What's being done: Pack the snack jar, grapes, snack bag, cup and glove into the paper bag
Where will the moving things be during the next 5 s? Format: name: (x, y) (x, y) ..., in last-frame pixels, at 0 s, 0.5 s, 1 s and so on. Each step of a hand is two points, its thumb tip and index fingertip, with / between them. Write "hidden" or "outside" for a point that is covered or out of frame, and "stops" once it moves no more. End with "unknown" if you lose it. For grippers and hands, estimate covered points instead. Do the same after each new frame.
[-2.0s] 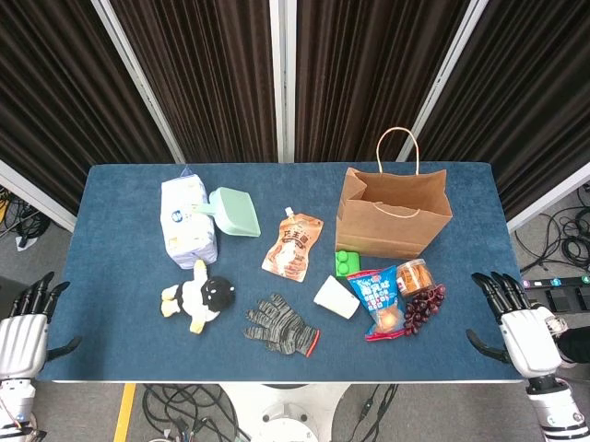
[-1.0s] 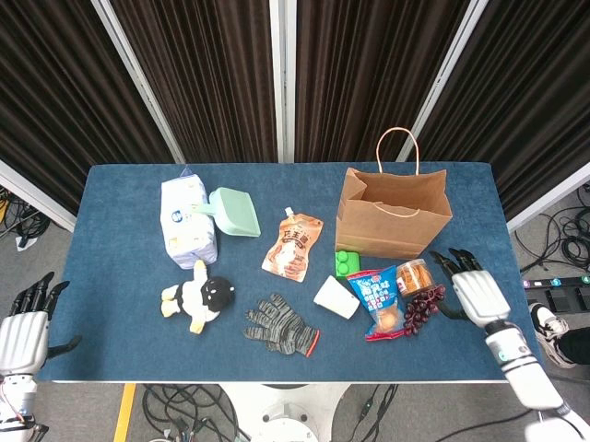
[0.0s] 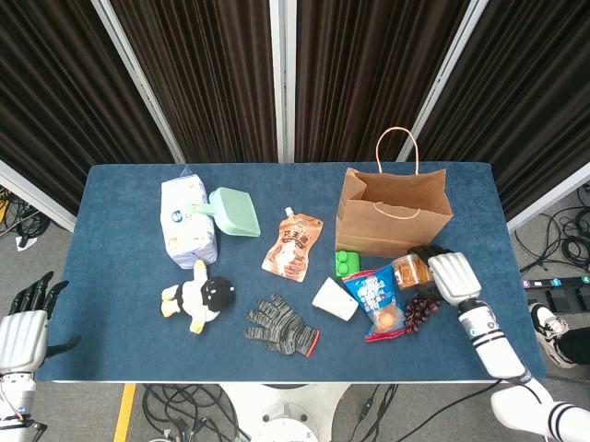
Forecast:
clear jar of orange snacks: (410, 271) (403, 261) (430, 186) (407, 184) (406, 191) hidden hidden hidden hidden hidden hidden
bunch of dark red grapes: (421, 308) (422, 307) (422, 307) (422, 307) (422, 307) (422, 307) (422, 307) (421, 308) (421, 305) (434, 275) (439, 223)
right robot hand: (417, 288)/(408, 250) (416, 286)/(404, 238) (433, 211)/(455, 161) (412, 203)/(417, 157) (414, 207)/(419, 158) (432, 240)/(436, 191) (443, 300)/(433, 263) (436, 316)/(420, 275) (426, 313)/(412, 280) (439, 282)/(426, 251) (445, 228)/(434, 195)

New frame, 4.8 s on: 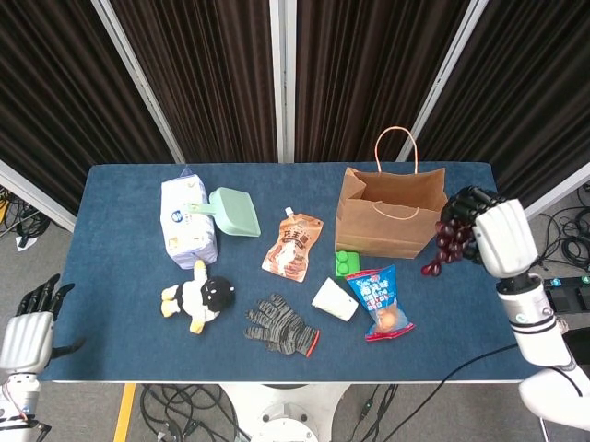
bunch of dark red grapes: (450, 241) (422, 194) (412, 194) (399, 198) hidden hidden hidden hidden hidden hidden hidden
blue snack bag: (381, 302) (381, 302) (381, 302) (381, 302) (381, 302) (381, 302) (381, 302) (379, 302) (375, 295) (394, 243) (426, 170)
right robot hand: (456, 247)/(443, 214) (429, 201)/(420, 168) (421, 194)/(410, 148) (412, 200)/(413, 133) (417, 212)/(422, 162) (450, 296)/(442, 265) (424, 325)/(400, 269) (396, 315)/(375, 273) (386, 307)/(365, 268) (409, 264)/(400, 211) (436, 197)/(445, 141)

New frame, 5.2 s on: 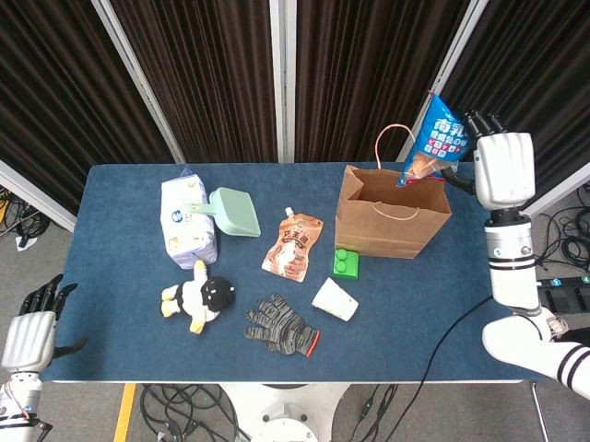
blue snack bag: (437, 143) (409, 169) (405, 183) (407, 198) stops
white paper cup: (335, 299) (335, 299) (335, 299) (335, 299) (335, 299) (334, 299) (334, 299) (337, 294) (340, 289) (338, 244) (414, 159)
right robot hand: (443, 171)/(460, 118) (419, 191)/(419, 143) (414, 197)/(408, 142) (398, 221)/(404, 156) (369, 297)/(347, 245) (353, 309)/(318, 262) (336, 308)/(304, 268) (332, 302)/(315, 278) (334, 304)/(321, 284) (332, 266)/(325, 251) (399, 180)/(400, 163)

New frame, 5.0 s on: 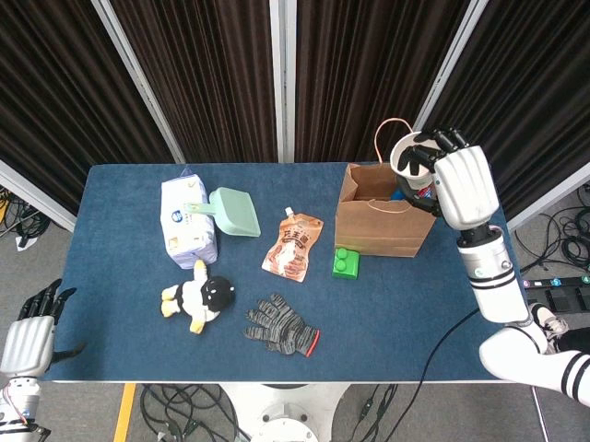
white paper cup: (414, 159) (403, 172) (373, 202) hidden hidden hidden hidden hidden hidden hidden hidden
grey knit glove: (282, 327) (282, 327) (282, 327) (282, 327) (282, 327) (282, 327) (280, 329) (278, 327) (273, 305) (338, 209) (395, 166)
right robot hand: (399, 180)/(400, 163) (403, 181)/(403, 149) (386, 205)/(384, 146) (349, 257)/(331, 202) (342, 296)/(308, 252) (309, 332)/(271, 299) (288, 342)/(249, 316) (281, 335)/(269, 310) (279, 313)/(265, 295) (348, 235)/(338, 208) (398, 187)/(402, 147)

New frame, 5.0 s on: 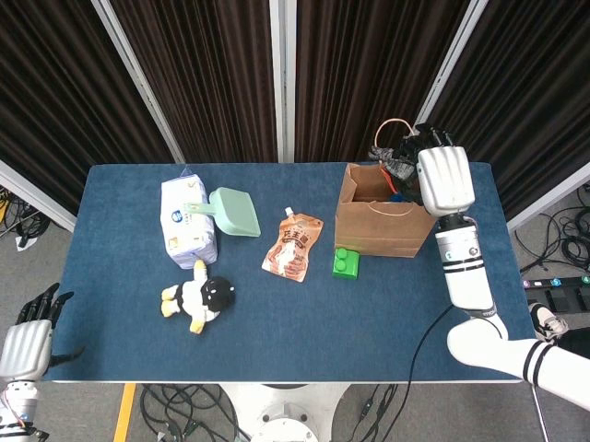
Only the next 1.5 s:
grey knit glove: (395, 166) (378, 187) stops
left robot hand: (85, 346)/(74, 293) (82, 348)/(71, 294) (86, 343)/(77, 290) (88, 336)/(79, 282)
right robot hand: (398, 187)/(402, 147) (390, 183)/(395, 138) (402, 216)/(396, 163) (466, 300)/(460, 257)

